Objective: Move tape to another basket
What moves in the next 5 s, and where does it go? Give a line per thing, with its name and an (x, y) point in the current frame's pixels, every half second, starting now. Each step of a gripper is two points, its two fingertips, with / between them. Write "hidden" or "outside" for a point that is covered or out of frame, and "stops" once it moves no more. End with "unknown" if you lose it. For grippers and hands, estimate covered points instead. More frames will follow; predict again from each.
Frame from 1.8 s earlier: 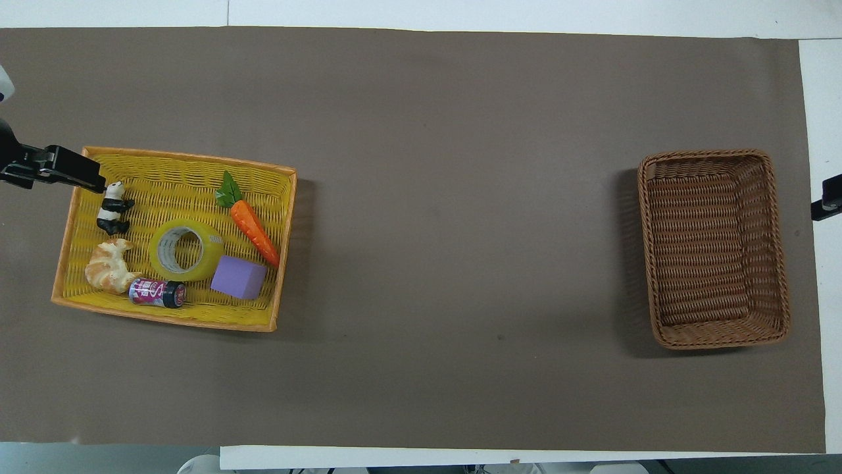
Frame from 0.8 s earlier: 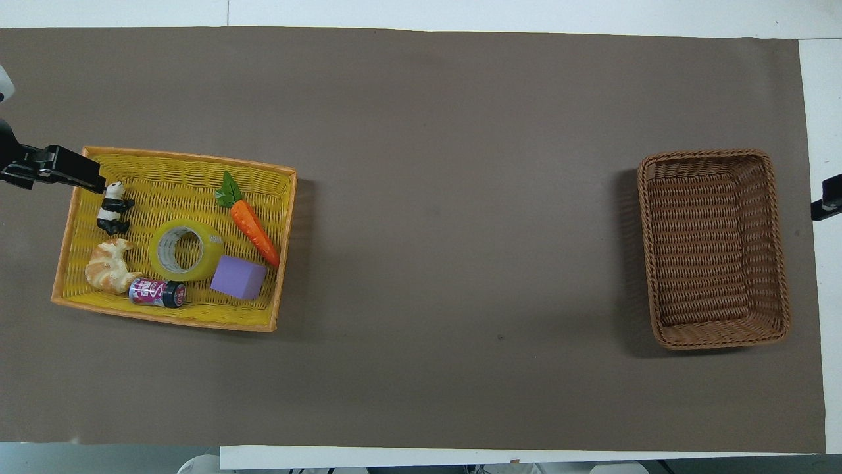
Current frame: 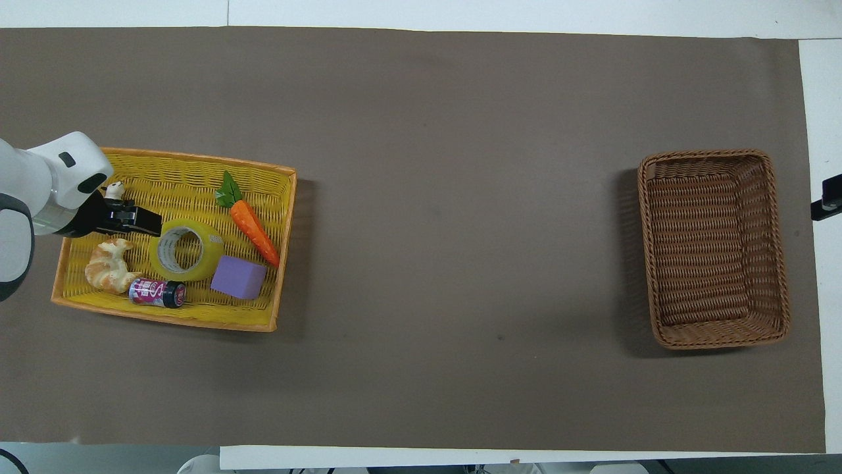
yellow tape roll: (185, 250) (185, 250) (185, 250) (185, 250) (177, 233) (214, 188) (335, 193) (426, 198) (445, 201) stops
robot's left gripper: (154, 229)/(104, 227) (165, 243)/(119, 243) (177, 246)/(134, 246) (180, 253)/(151, 252) (167, 248)/(156, 248) (195, 194)/(183, 195) (340, 203)/(328, 205) (416, 203)/(403, 205) (421, 205)/(408, 208) stops
robot's right gripper: outside/(819, 212) outside/(819, 212) outside/(819, 212) outside/(819, 212) outside/(819, 212) outside/(819, 212) outside/(819, 212) outside/(819, 214) (805, 236)/(749, 232) (689, 238)/(664, 226) (595, 200)/(581, 197)

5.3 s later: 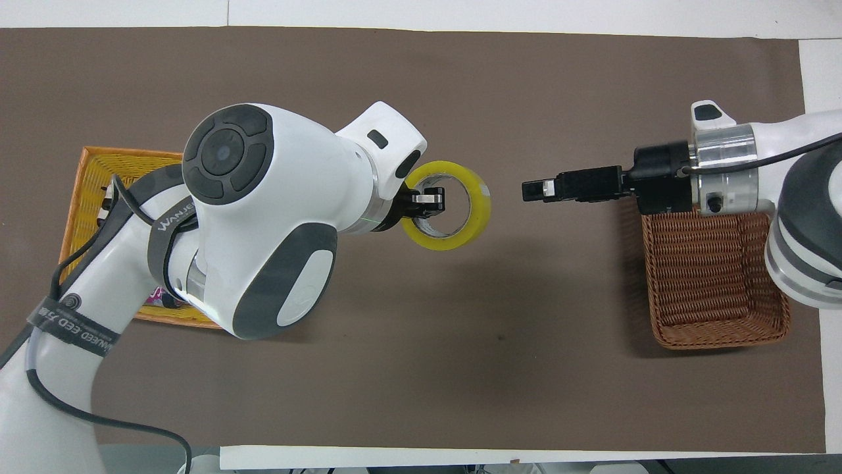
yellow tape roll: (445, 205) (443, 207) (440, 208) (439, 210) (438, 211) (437, 212) (436, 212) (436, 212) (441, 212) (490, 212) (608, 217)
robot's left gripper: (423, 208)/(409, 209) (422, 209)/(408, 210) (418, 211)/(405, 212) (417, 213)/(403, 214) (416, 214)/(402, 215) (416, 214)/(402, 215) (416, 215)/(402, 215) (416, 215)/(402, 215) (423, 213)/(392, 215) (371, 197)/(309, 204) (220, 151)/(159, 165)
robot's right gripper: (545, 195)/(527, 193) (521, 204)/(502, 204) (511, 209)/(492, 205) (491, 218)/(468, 212) (492, 218)/(469, 212) (482, 222)/(457, 217) (475, 222)/(455, 218) (471, 222)/(456, 219) (473, 223)/(459, 220) (499, 218)/(488, 214) (634, 231)/(631, 227)

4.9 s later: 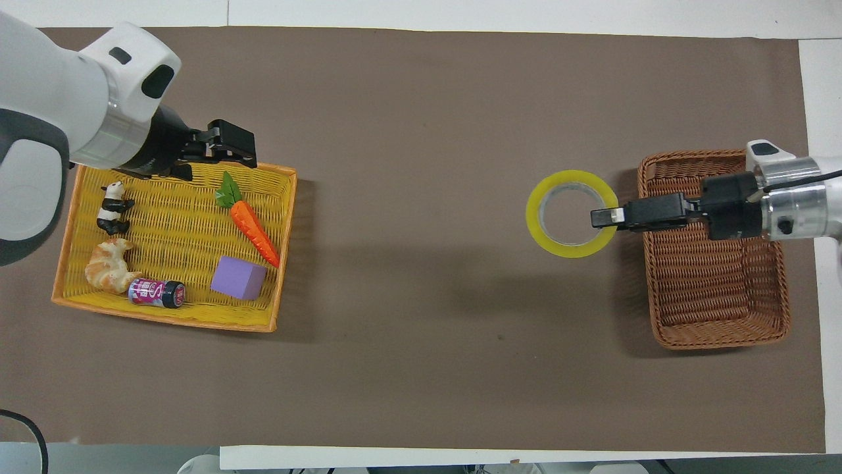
yellow tape roll: (572, 213) (695, 225) (701, 228) (711, 245) (705, 252) (713, 252) stops
robot's left gripper: (245, 157)/(185, 170) (139, 137)/(79, 156) (84, 135)/(25, 157) (73, 145)/(14, 167) (66, 169)/(1, 178) (79, 175)/(12, 181) (71, 176)/(4, 183) stops
robot's right gripper: (600, 224)/(595, 220) (712, 235)/(713, 230) (720, 233)/(720, 231) (732, 249)/(730, 248) (725, 253)/(722, 253) (732, 253)/(725, 253) (749, 242)/(741, 245) (783, 221)/(760, 235) (811, 204)/(762, 214) outside/(791, 221) outside/(794, 217)

